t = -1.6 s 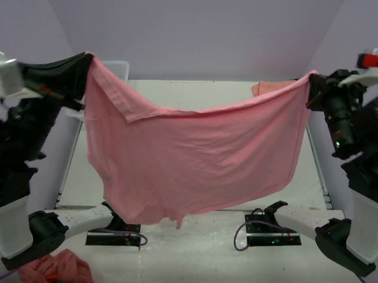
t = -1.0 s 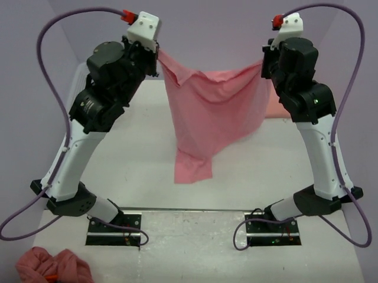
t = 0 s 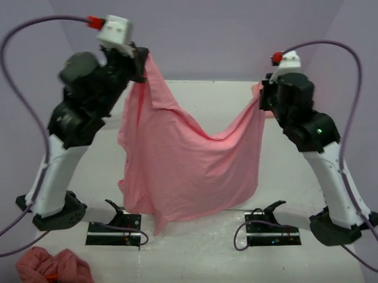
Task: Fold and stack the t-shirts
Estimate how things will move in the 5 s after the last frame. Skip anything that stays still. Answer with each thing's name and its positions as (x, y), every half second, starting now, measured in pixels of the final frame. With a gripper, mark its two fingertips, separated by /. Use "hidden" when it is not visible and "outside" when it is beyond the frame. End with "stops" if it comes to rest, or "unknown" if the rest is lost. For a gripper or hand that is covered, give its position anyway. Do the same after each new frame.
pink t-shirt: (188, 159) (192, 142) (195, 129) (193, 134) (192, 138) (195, 172) (195, 156) (195, 140) (196, 113) (211, 89) (202, 135)
robot's left gripper: (148, 48)/(148, 48) (147, 89)/(147, 89) (150, 77)/(150, 77) (125, 45)/(125, 45) (67, 60)/(67, 60) (155, 79)/(155, 79) (154, 95)/(154, 95) (154, 82)/(154, 82) (149, 45)/(149, 45) (135, 46)/(135, 46) (116, 28)/(116, 28)
robot's right gripper: (263, 89)/(263, 89) (248, 94)/(248, 94) (246, 86)/(246, 86) (279, 72)/(279, 72) (317, 88)/(317, 88) (237, 111)/(237, 111) (243, 101)/(243, 101) (254, 90)/(254, 90) (256, 72)/(256, 72) (290, 71)/(290, 71) (299, 61)/(299, 61)

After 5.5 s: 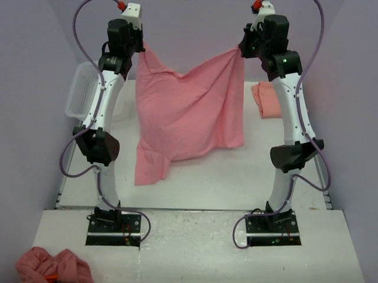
pink t-shirt: (187, 112) (194, 85) (196, 107) (193, 132) (190, 134) (190, 133) (189, 133) (189, 131) (188, 121) (177, 140) (199, 147)
robot's left gripper: (142, 36)/(142, 36) (125, 10)/(125, 10) (167, 132)/(167, 132) (134, 151)/(134, 151) (126, 157)/(126, 157) (117, 158)/(117, 158) (120, 150)/(120, 150) (126, 139)/(126, 139) (125, 117)/(125, 117) (54, 100)/(54, 100) (103, 33)/(103, 33)
robot's right gripper: (241, 44)/(241, 44) (255, 45)/(255, 45) (232, 138)/(232, 138) (247, 168)/(247, 168) (257, 168)/(257, 168) (258, 167)/(258, 167) (255, 163)/(255, 163) (254, 154)/(254, 154) (263, 118)/(263, 118) (325, 102)/(325, 102) (283, 43)/(283, 43)

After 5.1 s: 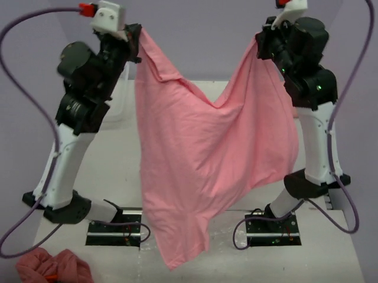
pink t-shirt: (207, 147) (199, 54) (202, 78) (200, 110) (195, 109) (193, 102) (192, 115) (191, 152) (194, 140) (196, 133) (198, 134)
robot's left gripper: (138, 23)/(138, 23) (133, 11)/(133, 11) (87, 14)/(87, 14) (132, 12)/(132, 12) (140, 49)/(140, 49) (136, 37)/(136, 37) (62, 42)/(62, 42) (143, 59)/(143, 59) (151, 91)/(151, 91) (155, 87)/(155, 87) (174, 103)/(174, 103)
robot's right gripper: (260, 34)/(260, 34) (273, 23)/(273, 23) (322, 46)/(322, 46) (271, 17)/(271, 17) (245, 57)/(245, 57) (252, 50)/(252, 50) (313, 67)/(313, 67) (246, 87)/(246, 87) (246, 91)/(246, 91) (244, 87)/(244, 87) (248, 86)/(248, 86)

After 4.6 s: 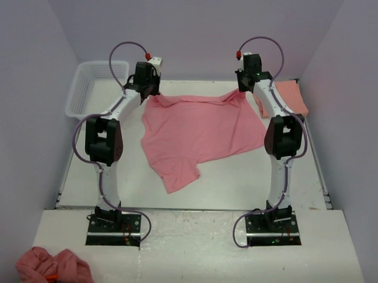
robot's left gripper: (158, 89)/(158, 89) (173, 104)/(173, 104) (159, 108)/(159, 108) (151, 118)/(151, 118) (153, 127)/(153, 127) (147, 127)/(153, 127) (157, 109)/(157, 109) (152, 107)/(152, 107) (152, 111)/(152, 111) (147, 114)/(147, 114) (131, 116)/(131, 116)
robot's right gripper: (244, 88)/(244, 88) (249, 86)/(249, 86) (250, 89)/(250, 89) (253, 94)/(253, 94) (251, 110)/(251, 110) (250, 109)/(253, 109) (246, 87)/(246, 87) (235, 103)/(235, 103) (228, 108)/(228, 108) (226, 118)/(226, 118) (231, 115)/(231, 115)

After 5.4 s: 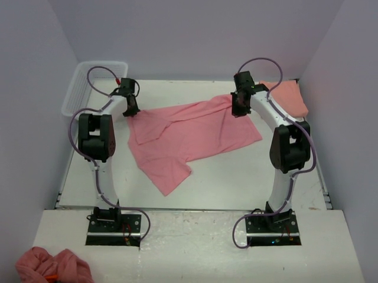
pink t-shirt: (188, 138) (188, 138) (188, 138) (187, 139) (185, 140) (181, 142) stops
robot's left gripper: (133, 115)/(133, 115) (162, 96)/(162, 96) (168, 140)/(168, 140) (165, 146)/(165, 146) (162, 151)/(162, 151) (147, 152)/(147, 152) (151, 143)/(151, 143) (155, 137)/(155, 137) (150, 170)/(153, 170) (146, 181)/(151, 181) (148, 184)/(155, 184)
robot's right gripper: (236, 116)/(236, 116) (237, 121)/(237, 121) (230, 131)/(230, 131) (225, 139)/(225, 139) (222, 143)/(222, 143) (220, 152)/(220, 152) (213, 155)/(213, 155) (219, 148)/(222, 149) (238, 135)/(247, 139) (239, 138)/(248, 142) (243, 138)/(252, 141)

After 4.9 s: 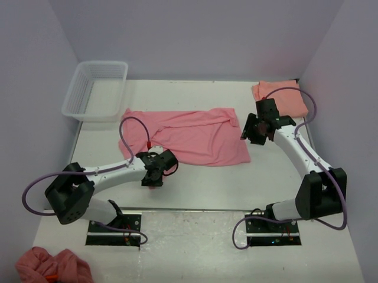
pink t-shirt: (179, 141) (179, 141) (179, 141) (179, 141) (179, 141) (179, 141) (180, 143) (184, 146) (186, 147) (185, 140) (184, 137)
robot's left gripper: (148, 184)/(155, 184) (152, 185)/(154, 185) (152, 186)/(152, 186) (149, 179)/(149, 179) (147, 177)/(147, 177) (147, 174)/(147, 174) (139, 172)/(139, 172) (137, 173)/(137, 173) (139, 169)/(139, 169) (130, 135)/(130, 135) (134, 125)/(134, 125)
robot's right gripper: (242, 138)/(251, 141) (245, 137)/(254, 140) (244, 155)/(252, 159) (242, 155)/(251, 160) (244, 158)/(251, 162) (246, 158)/(248, 159) (252, 156)/(252, 156) (255, 162)/(255, 162) (254, 162)/(254, 162) (250, 130)/(250, 130) (249, 128)/(249, 128)

